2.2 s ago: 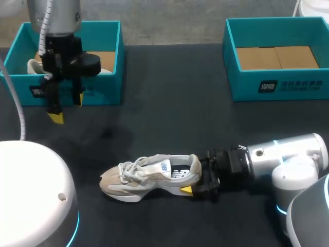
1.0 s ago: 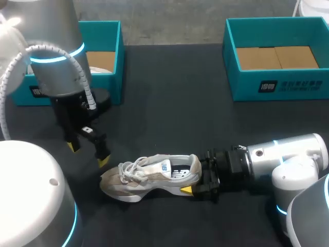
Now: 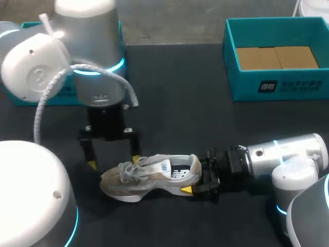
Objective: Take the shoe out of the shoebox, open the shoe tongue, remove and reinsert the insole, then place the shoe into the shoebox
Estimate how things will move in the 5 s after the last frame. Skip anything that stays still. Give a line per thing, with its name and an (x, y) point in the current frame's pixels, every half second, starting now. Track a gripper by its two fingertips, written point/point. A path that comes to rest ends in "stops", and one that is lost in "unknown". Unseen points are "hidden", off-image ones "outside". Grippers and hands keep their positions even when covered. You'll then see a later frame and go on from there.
robot's left gripper: (97, 166)/(131, 162) (106, 166)/(139, 164) (126, 167)/(158, 162) (141, 165)/(171, 162) (144, 167)/(173, 166) (142, 168)/(171, 169) (138, 167)/(165, 170) (139, 166)/(160, 168) (141, 167)/(155, 168) (144, 166)/(146, 166) (129, 161)/(131, 161)

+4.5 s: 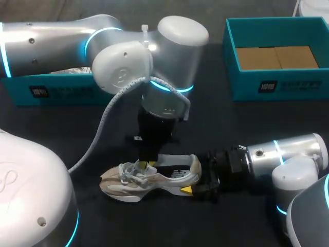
robot's left gripper: (144, 166)/(146, 166) (129, 161)/(131, 161) (101, 168)/(102, 168) (92, 178)/(103, 176) (78, 162)/(104, 158) (85, 152)/(96, 155) (93, 149)/(93, 150) (105, 137)/(105, 137) (131, 142)/(132, 142) (144, 139)/(144, 140) (163, 149)/(163, 149)

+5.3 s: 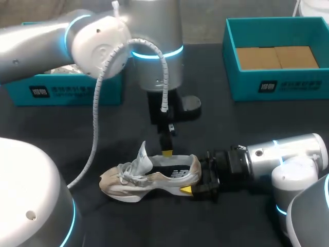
robot's left gripper: (168, 156)/(168, 156) (171, 159)/(171, 159) (173, 170)/(173, 171) (164, 180)/(164, 180) (157, 186)/(157, 186) (159, 183)/(159, 188) (160, 180)/(160, 188) (158, 176)/(159, 182) (159, 176)/(159, 178) (157, 174)/(158, 175) (155, 170)/(155, 171)

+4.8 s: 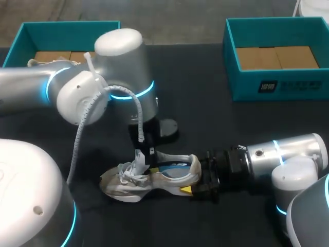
blue and black insole: (152, 173) (152, 172) (153, 170) (154, 169) (157, 169) (160, 168) stops
robot's left gripper: (155, 170)/(155, 171) (153, 166)/(153, 167) (153, 165)/(153, 166) (158, 163)/(159, 164) (165, 162)/(166, 163) (168, 159)/(172, 169) (169, 158)/(173, 172) (170, 163)/(174, 176) (179, 165)/(181, 172) (187, 167)/(187, 167) (193, 167)/(193, 167)

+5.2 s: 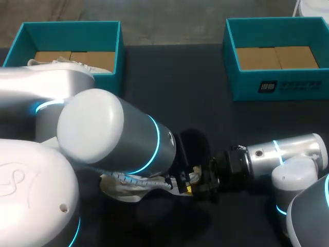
blue and black insole: (161, 168) (161, 168) (161, 168) (161, 168) (161, 168) (161, 168) (161, 168) (161, 168) (165, 165) (175, 161) (182, 152)
robot's left gripper: (191, 167)/(191, 167) (181, 157)/(186, 170) (175, 162)/(182, 175) (176, 162)/(182, 173) (178, 162)/(184, 171) (180, 160)/(185, 169) (179, 158)/(183, 166) (179, 162)/(181, 165) (186, 161)/(186, 163) (192, 156)/(193, 158) (201, 144)/(202, 145)

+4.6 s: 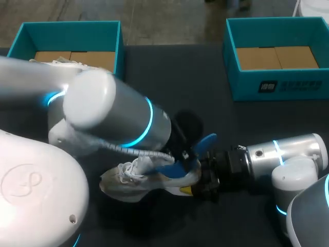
blue and black insole: (177, 161) (183, 150) (190, 139) (191, 123) (183, 126) (181, 107) (167, 93) (159, 87) (157, 87) (155, 89) (153, 89)
robot's left gripper: (194, 155)/(195, 156) (202, 139)/(203, 140) (202, 129)/(202, 129) (202, 113)/(202, 114) (194, 107)/(195, 108) (188, 87)/(189, 88) (167, 70)/(166, 70) (161, 65)/(161, 65) (159, 67)/(159, 67) (155, 69)/(155, 70) (149, 68)/(149, 68)

